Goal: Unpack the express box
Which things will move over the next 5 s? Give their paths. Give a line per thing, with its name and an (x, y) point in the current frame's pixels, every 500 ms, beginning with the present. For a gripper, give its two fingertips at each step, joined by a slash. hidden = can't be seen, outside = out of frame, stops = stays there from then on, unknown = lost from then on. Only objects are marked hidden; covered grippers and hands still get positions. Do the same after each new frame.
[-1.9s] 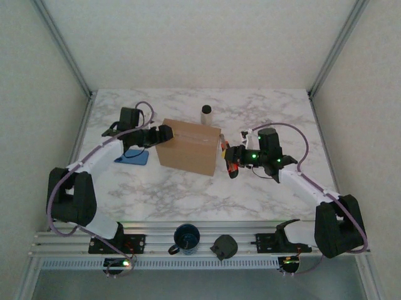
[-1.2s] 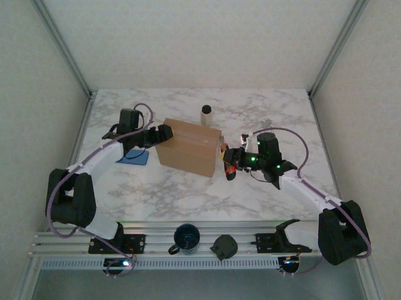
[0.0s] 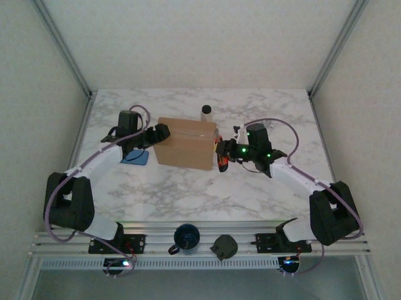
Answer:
red and black utility knife: (221, 151) (224, 157) (225, 157) (226, 156) (225, 155) (225, 154) (224, 154) (222, 155) (224, 156) (228, 160) (227, 158)
robot's right gripper: (213, 150)/(215, 152) (217, 156)/(219, 158) (219, 158)/(221, 160) (219, 154)/(221, 155) (218, 153)/(219, 155) (219, 153)/(220, 154) (217, 152)/(219, 154) (215, 153)/(216, 154) (217, 154)/(219, 155) (221, 158)/(222, 160) (220, 156)/(222, 158)

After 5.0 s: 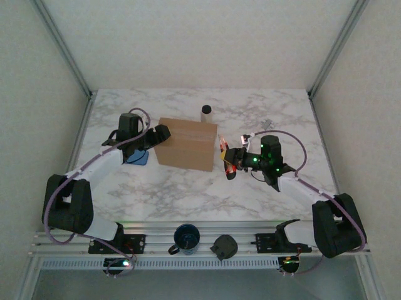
red and black utility knife: (227, 158) (227, 158) (226, 157) (226, 156) (225, 155) (224, 155) (222, 156) (221, 158) (220, 158) (218, 159) (216, 160)
robot's right gripper: (220, 156)/(222, 158) (220, 156)/(221, 158) (220, 156)/(221, 157) (218, 155)/(220, 156) (218, 153)/(219, 155) (217, 154)/(218, 156) (215, 154)/(217, 156) (214, 156)/(215, 158) (213, 158)/(214, 159) stops

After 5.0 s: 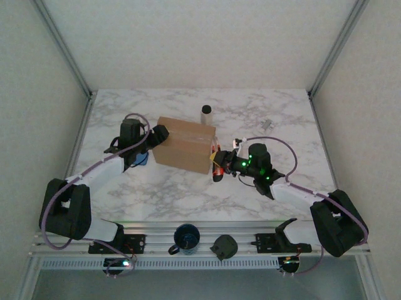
red and black utility knife: (216, 160) (216, 163) (217, 166) (217, 170) (220, 178) (241, 171) (252, 167) (252, 169) (251, 170) (241, 162) (238, 162)
robot's left gripper: (154, 140)/(166, 133) (154, 140)/(165, 133) (154, 140)/(165, 133) (154, 140)/(165, 132) (154, 140)/(165, 132) (153, 139)/(165, 130) (148, 138)/(162, 130) stops
robot's right gripper: (210, 158)/(211, 160) (209, 162)/(210, 164) (209, 166)/(210, 167) (210, 169)/(211, 170) (211, 176)/(213, 177) (241, 156)/(244, 157) (249, 171)/(252, 172) (249, 172)/(252, 173) (249, 172)/(252, 172) (236, 161)/(238, 162) (231, 163)/(234, 165)

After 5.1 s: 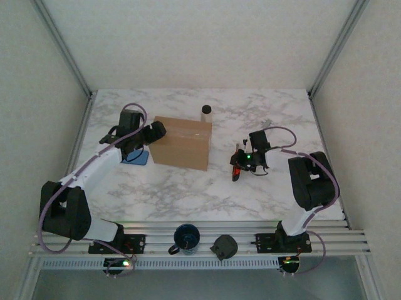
robot's left gripper: (146, 138)/(162, 130) (146, 138)/(161, 130) (146, 137)/(161, 129) (139, 138)/(155, 129) (143, 161)/(148, 157) (153, 159)/(158, 155) (152, 147)/(157, 144) (144, 137)/(158, 128) (154, 143)/(168, 134) (157, 140)/(170, 130) (158, 141)/(170, 131)
robot's right gripper: (232, 164)/(234, 165) (231, 161)/(240, 166) (242, 161)/(258, 167) (215, 118)/(233, 119) (196, 112)/(205, 113) (197, 127)/(204, 129) (201, 139)/(212, 140) (189, 135)/(206, 133) (190, 141)/(206, 139) stops

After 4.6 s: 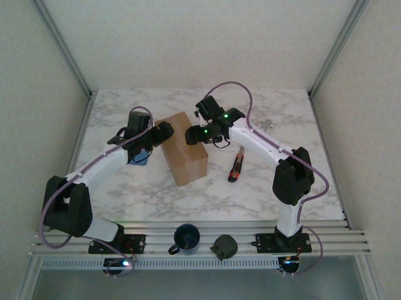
robot's right gripper: (190, 141)/(206, 139) (190, 141)/(206, 139) (186, 147)/(205, 143) (184, 151)/(202, 145) (186, 149)/(201, 144) (187, 149)/(202, 143) (193, 143)/(206, 139) (196, 138)/(212, 134) (188, 142)/(204, 131) (189, 141)/(203, 129) (190, 137)/(203, 127)

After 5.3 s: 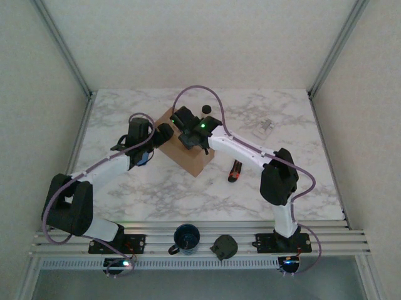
robot's right gripper: (190, 139)/(202, 129) (191, 137)/(199, 131) (195, 134)/(202, 131) (201, 134)/(209, 133) (219, 122)/(230, 124) (196, 134)/(211, 123) (190, 137)/(202, 122) (189, 137)/(198, 121) (190, 131)/(198, 117) (190, 131)/(195, 120) (192, 125)/(192, 125)

